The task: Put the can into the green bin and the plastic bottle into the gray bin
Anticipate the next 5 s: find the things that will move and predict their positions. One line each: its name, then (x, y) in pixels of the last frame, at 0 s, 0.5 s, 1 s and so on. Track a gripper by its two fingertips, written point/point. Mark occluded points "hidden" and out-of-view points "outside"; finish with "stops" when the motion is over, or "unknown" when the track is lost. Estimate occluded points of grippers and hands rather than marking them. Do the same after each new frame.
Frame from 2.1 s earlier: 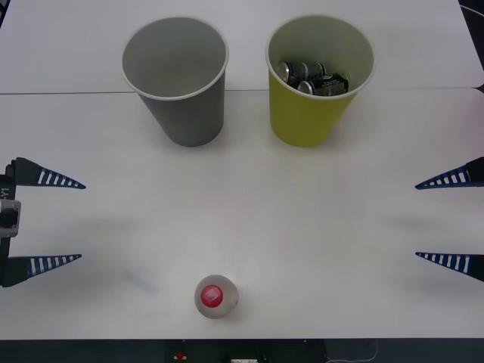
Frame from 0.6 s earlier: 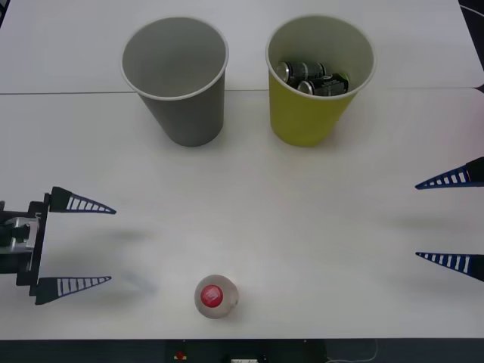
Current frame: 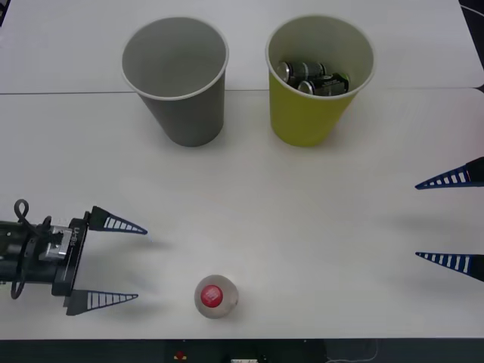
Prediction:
plastic bottle with red cap: (216, 296) (216, 296) (216, 296) (216, 296) (216, 296) (217, 295) (217, 282) (209, 256) (193, 223) (176, 189) (138, 126)
robot's left gripper: (136, 294)/(144, 236) (161, 305)/(172, 247) (189, 317)/(198, 257) (209, 316)/(217, 257) (221, 324)/(228, 266) (225, 305)/(227, 286) (226, 295)/(227, 285) (219, 265)/(219, 255) (202, 240)/(200, 230) (182, 203)/(178, 195) (142, 143)/(137, 136)

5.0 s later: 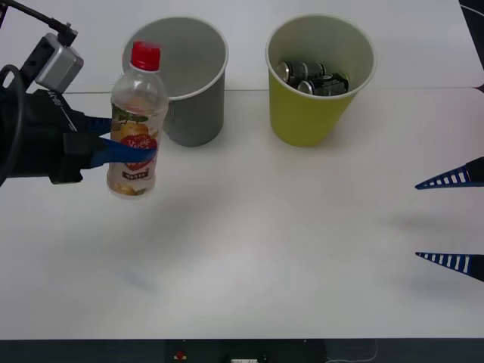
plastic bottle with red cap: (138, 126) (109, 56) (128, 28) (151, 33) (174, 58) (183, 86) (185, 95) stops
robot's left gripper: (142, 143)/(137, 136) (113, 73)/(106, 66) (130, 34)/(123, 29) (151, 15)/(144, 10) (165, 20)/(141, 4) (171, 30)/outside (140, 67)/(131, 23) (110, 125)/(113, 65) (90, 194)/(100, 126) (67, 228)/(83, 160) (63, 256)/(73, 187)

